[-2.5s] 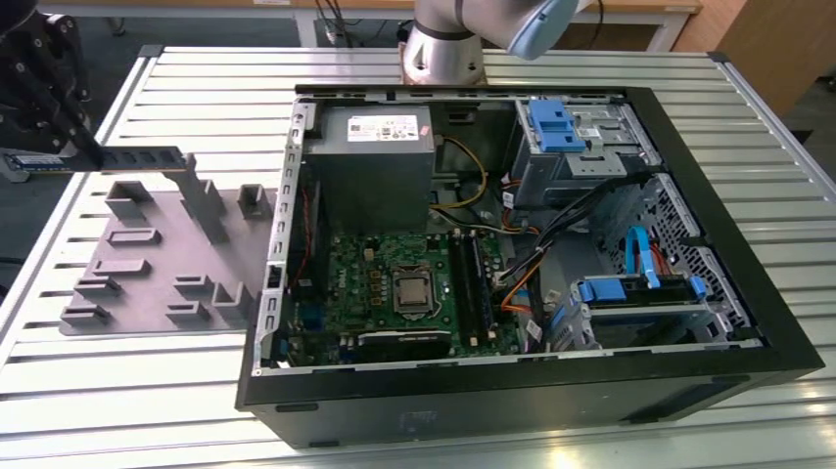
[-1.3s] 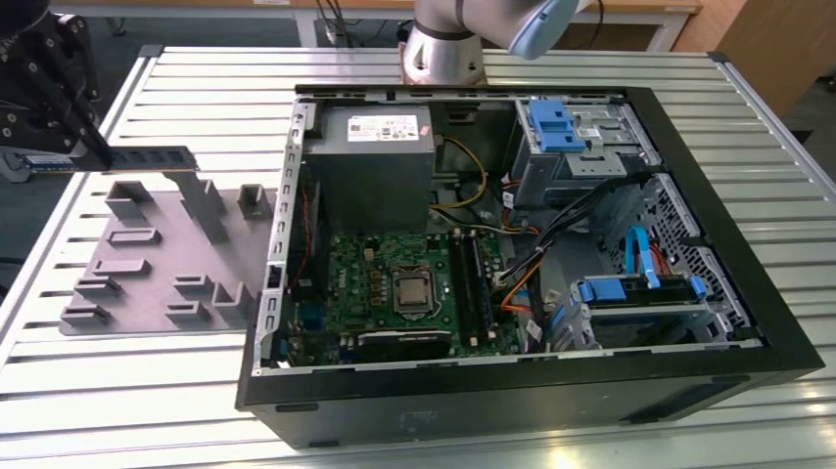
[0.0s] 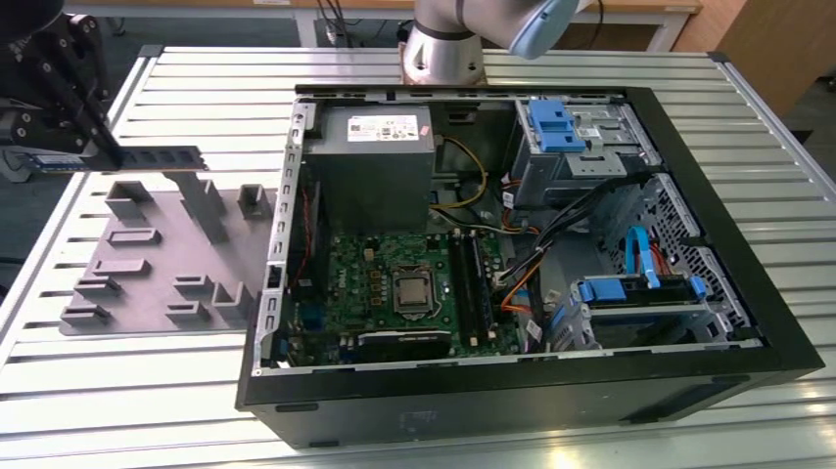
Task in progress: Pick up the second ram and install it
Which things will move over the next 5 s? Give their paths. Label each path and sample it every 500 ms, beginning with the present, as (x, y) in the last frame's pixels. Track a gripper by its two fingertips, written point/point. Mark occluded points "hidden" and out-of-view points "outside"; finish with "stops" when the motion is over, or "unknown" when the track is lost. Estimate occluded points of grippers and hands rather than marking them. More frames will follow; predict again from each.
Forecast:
blue RAM stick: (118, 160) (122, 160) (127, 159) (130, 159) (134, 159) (137, 159) (141, 159) (145, 159) (150, 159) (154, 159) (163, 158)
gripper: (121, 175)/(119, 178) (124, 175)/(123, 178) (128, 175)/(127, 178) (132, 174)/(130, 178) (135, 174)/(134, 178) (139, 174)/(138, 178) (143, 174)/(141, 178) (146, 174)/(145, 178) (150, 174)/(149, 178) (153, 174)/(152, 177) (161, 174)/(160, 177)

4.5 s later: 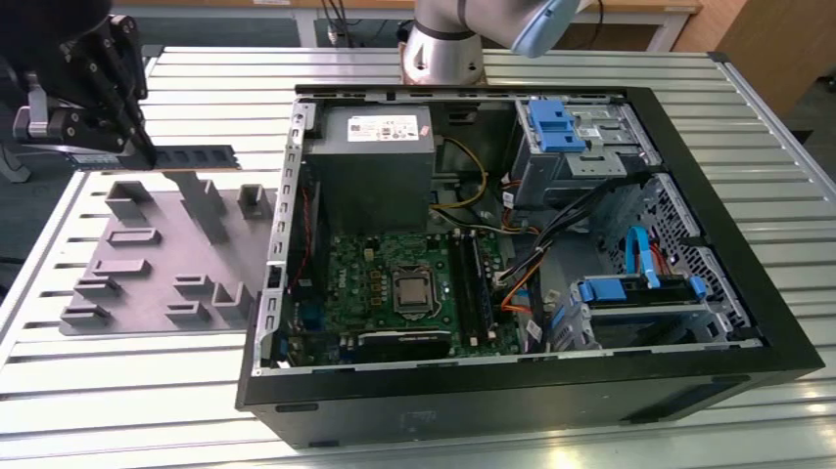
blue RAM stick: (154, 159) (163, 158) (171, 158) (174, 158) (179, 158) (184, 158) (187, 158) (191, 158) (193, 158) stops
gripper: (153, 174)/(152, 177) (161, 174)/(160, 177) (170, 174)/(169, 177) (173, 174)/(172, 177) (177, 173)/(176, 177) (182, 173)/(181, 177) (186, 173)/(185, 177) (190, 173)/(189, 177) stops

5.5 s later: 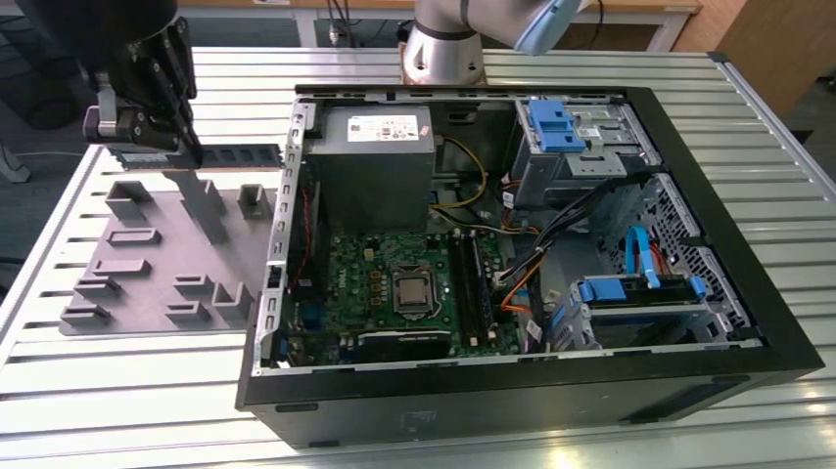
blue RAM stick: (200, 158) (203, 157) (205, 157) (208, 157) (210, 156) (213, 156) (216, 156) (220, 156) (223, 156) stops
gripper: (198, 173)/(197, 176) (201, 173)/(200, 176) (203, 173)/(202, 176) (206, 173)/(205, 176) (209, 173)/(208, 176) (212, 172)/(211, 176) (216, 172)/(215, 176) (219, 172)/(218, 176) stops

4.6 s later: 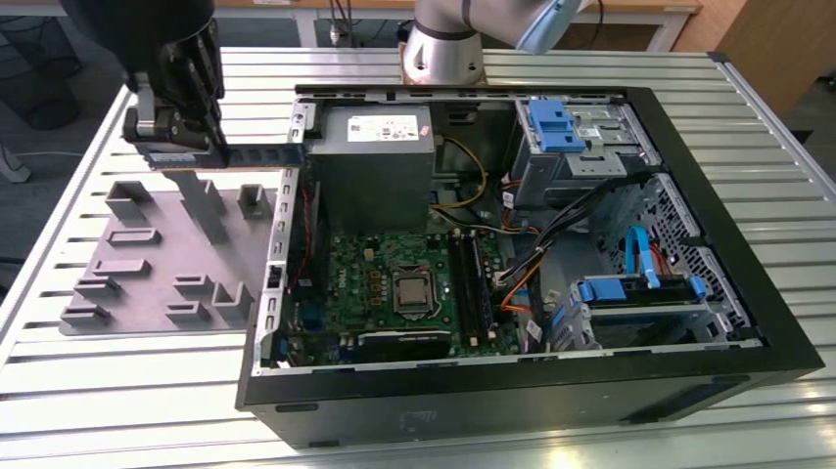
blue RAM stick: (226, 156) (228, 156) (230, 156) (233, 156) (238, 156) (255, 155) (260, 155) stops
gripper: (223, 172)/(223, 176) (225, 172)/(224, 176) (227, 172)/(226, 176) (229, 172)/(229, 176) (232, 172)/(231, 175) (251, 172)/(251, 175) (257, 171)/(257, 175) (259, 171)/(258, 175) stops

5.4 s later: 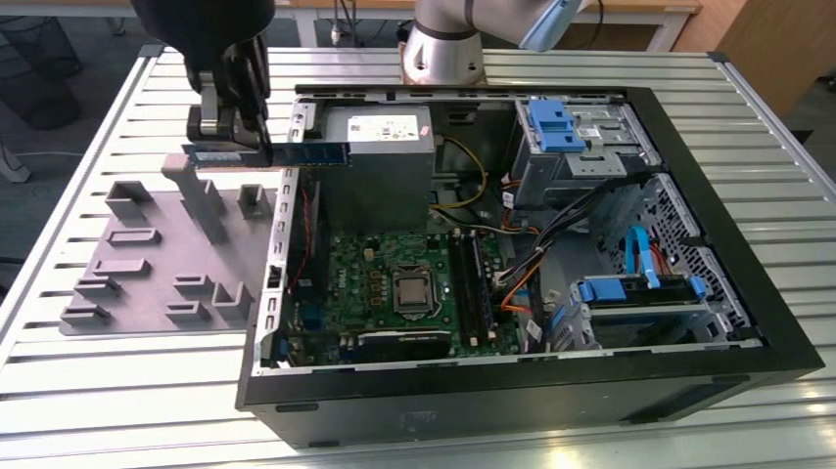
blue RAM stick: (268, 155) (270, 155) (272, 155) (275, 155) (277, 155) (280, 155) (283, 155) (285, 155) stops
gripper: (265, 171)/(265, 174) (266, 171)/(265, 174) (269, 171)/(268, 174) (271, 171)/(270, 174) (274, 171)/(273, 174) (277, 171)/(276, 174) (280, 171)/(279, 174) (282, 171)/(282, 174) stops

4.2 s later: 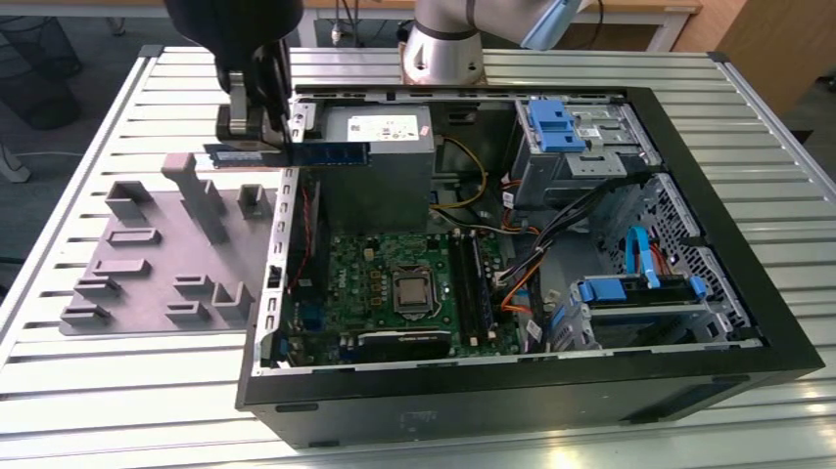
blue RAM stick: (287, 155) (290, 155) (293, 155) (294, 155) (295, 155) (297, 155) (301, 155) (305, 155) (308, 155) stops
gripper: (285, 171)/(284, 174) (286, 171)/(286, 174) (288, 171)/(287, 174) (290, 171)/(289, 174) (291, 170)/(291, 174) (293, 170)/(292, 174) (296, 170)/(295, 174) (300, 170)/(300, 174) (304, 170)/(304, 174) stops

